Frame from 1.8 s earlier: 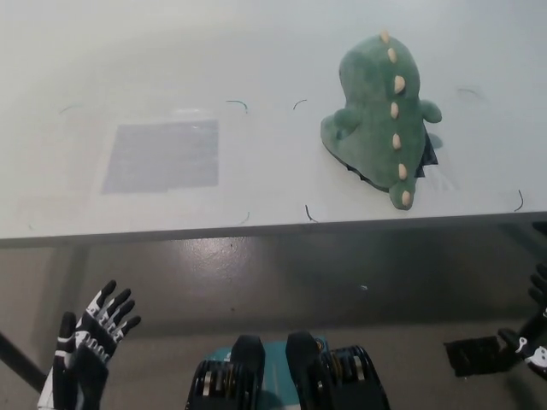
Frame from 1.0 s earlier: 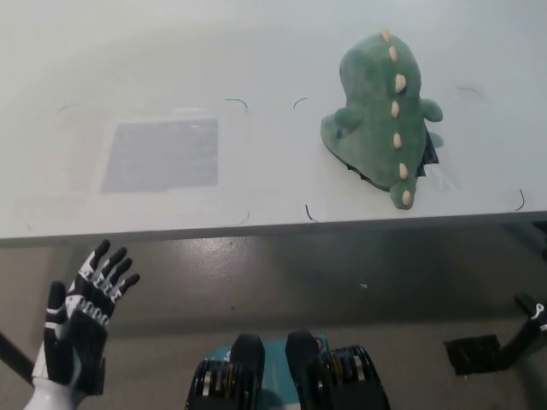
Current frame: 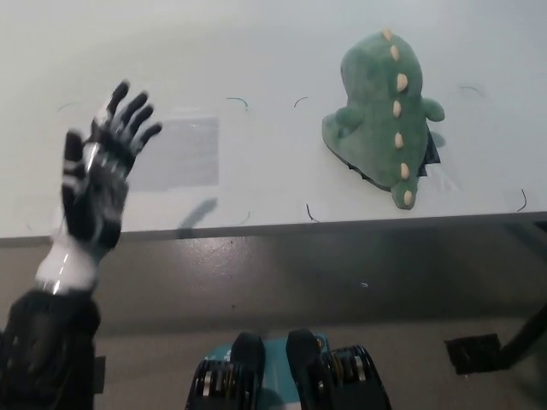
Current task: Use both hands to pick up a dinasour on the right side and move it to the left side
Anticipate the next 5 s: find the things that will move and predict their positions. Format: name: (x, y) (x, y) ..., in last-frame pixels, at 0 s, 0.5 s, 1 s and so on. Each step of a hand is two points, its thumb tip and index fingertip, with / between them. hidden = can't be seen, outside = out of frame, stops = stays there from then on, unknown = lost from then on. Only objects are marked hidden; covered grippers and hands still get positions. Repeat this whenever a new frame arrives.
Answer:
left robot hand: (74, 132)/(125, 84) (156, 59)/(192, 37) (233, 0)/(255, 0) (285, 0)/(297, 0) (291, 0)/(300, 0) (296, 0)/(305, 0) (313, 0)/(319, 2) (308, 21)/(309, 33) (304, 39)/(303, 56) (305, 52)/(304, 68) (303, 62)/(302, 80)
right robot hand: outside outside (535, 70)/(545, 21) (499, 29)/(532, 3) (483, 18)/(520, 0) (471, 30)/(509, 1) (457, 56)/(495, 14) (449, 77)/(485, 39) (435, 94)/(469, 60) (429, 96)/(461, 67) (421, 104)/(451, 80)

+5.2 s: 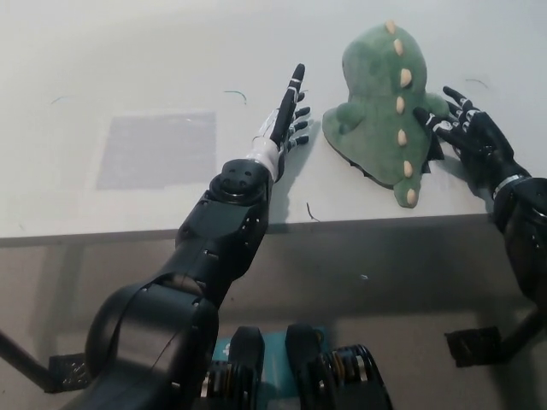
green plush dinosaur: (382, 118) (381, 116) (377, 112) (381, 108) (378, 108) (359, 105) (322, 106) (272, 117) (226, 131) (200, 139) (182, 143)
left robot hand: (301, 66)/(300, 84) (297, 66)/(297, 84) (328, 69)/(327, 90) (343, 71)/(342, 92) (343, 72)/(341, 92) (328, 70)/(327, 91) (292, 70)/(293, 91) (232, 75)/(237, 95) (178, 88)/(186, 106) (149, 99)/(159, 115) (134, 106)/(144, 120)
right robot hand: (416, 111)/(445, 89) (412, 109)/(444, 87) (393, 103)/(425, 82) (385, 97)/(420, 72) (379, 97)/(416, 70) (356, 94)/(395, 66) (312, 104)/(355, 66) (255, 133)/(303, 80) (211, 158)/(256, 93) (189, 170)/(229, 100) (177, 176)/(213, 101)

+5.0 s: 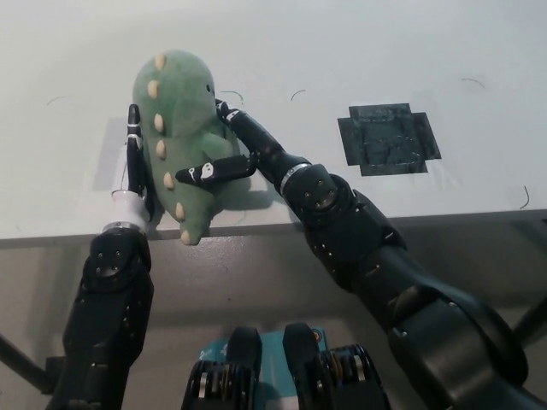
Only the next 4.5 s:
green plush dinosaur: (182, 143) (172, 140) (170, 138) (180, 128) (203, 120) (238, 136) stops
left robot hand: (134, 106)/(144, 120) (122, 104)/(133, 117) (116, 99)/(129, 110) (118, 85)/(127, 91) (134, 68)/(141, 71) (144, 67)/(162, 70) (115, 60)/(135, 60) (73, 65)/(94, 51) (92, 110)/(115, 85) (81, 174)/(103, 145)
right robot hand: (177, 176)/(213, 101) (170, 174)/(203, 96) (170, 172)/(202, 94) (188, 158)/(215, 78) (202, 136)/(240, 61) (249, 116)/(274, 44) (328, 100)/(361, 22) (428, 105)/(473, 14) (523, 157)/(545, 77) outside

